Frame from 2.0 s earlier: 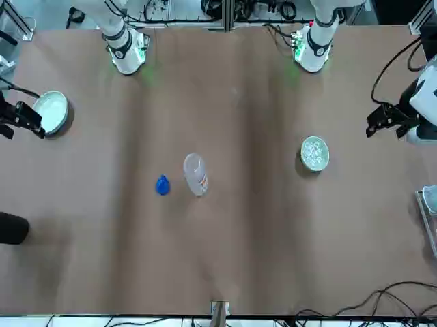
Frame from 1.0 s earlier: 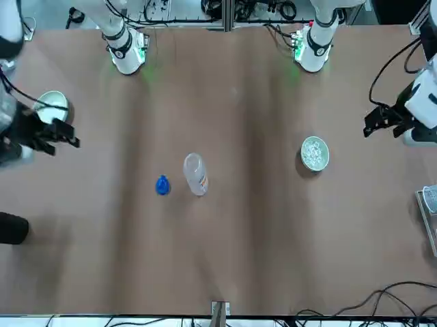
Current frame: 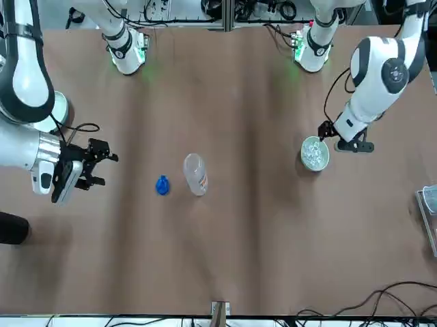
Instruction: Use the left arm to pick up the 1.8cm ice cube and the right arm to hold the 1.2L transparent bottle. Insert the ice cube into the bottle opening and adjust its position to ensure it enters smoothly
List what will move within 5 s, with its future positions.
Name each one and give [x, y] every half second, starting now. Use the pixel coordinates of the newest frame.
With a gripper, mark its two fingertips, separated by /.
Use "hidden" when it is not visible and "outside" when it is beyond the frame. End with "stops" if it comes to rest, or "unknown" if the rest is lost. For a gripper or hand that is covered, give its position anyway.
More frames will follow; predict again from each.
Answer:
left gripper: [117, 159]/[104, 183] [122, 158]/[111, 186] [131, 165]/[124, 194] [141, 172]/[137, 201] [151, 176]/[150, 206] [163, 172]/[163, 200] [175, 167]/[176, 194] [187, 163]/[188, 191] [191, 163]/[192, 190] [192, 164]/[194, 190] [193, 166]/[195, 190]
right gripper: [321, 140]/[341, 142] [313, 145]/[330, 148] [311, 148]/[326, 151] [308, 150]/[322, 154] [306, 152]/[319, 157] [306, 153]/[318, 158] [307, 154]/[316, 159] [308, 155]/[315, 158] [309, 155]/[315, 158] [310, 155]/[315, 158] [312, 156]/[318, 159]

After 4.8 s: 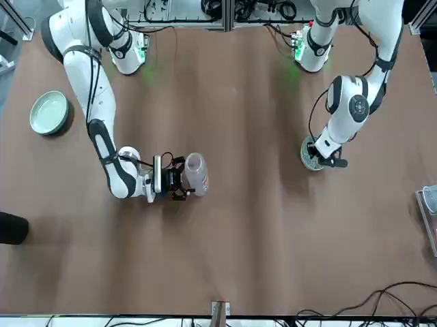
small ice cube: [313, 157] [318, 157] [313, 158] [308, 158] [285, 149] hidden hidden hidden hidden hidden hidden
right gripper: [311, 156]/[316, 159] [315, 156]/[320, 159] [309, 157]/[316, 159] [304, 157]/[311, 159] [281, 150]/[289, 150] [245, 143]/[252, 142] [216, 148]/[223, 147] [198, 156]/[205, 155] [188, 161]/[195, 159] [187, 161]/[194, 159] [185, 158]/[192, 157]

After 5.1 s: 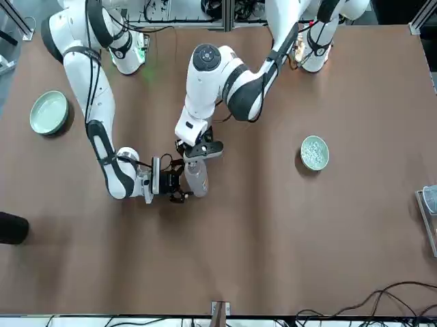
left gripper: [192, 170]/[193, 193] [192, 170]/[193, 193] [192, 170]/[193, 193] [191, 170]/[192, 194] [187, 172]/[188, 196] [172, 175]/[173, 200] [157, 178]/[158, 205] [134, 177]/[134, 206] [108, 171]/[102, 202] [86, 163]/[70, 191] [57, 159]/[31, 172]
right gripper: [185, 158]/[192, 157] [186, 159]/[193, 158] [188, 161]/[194, 159] [186, 162]/[198, 160] [191, 162]/[209, 160] [229, 157]/[249, 157] [266, 152]/[290, 153] [318, 134]/[346, 135] [352, 122]/[383, 124] [368, 127]/[400, 130] [372, 132]/[403, 133]

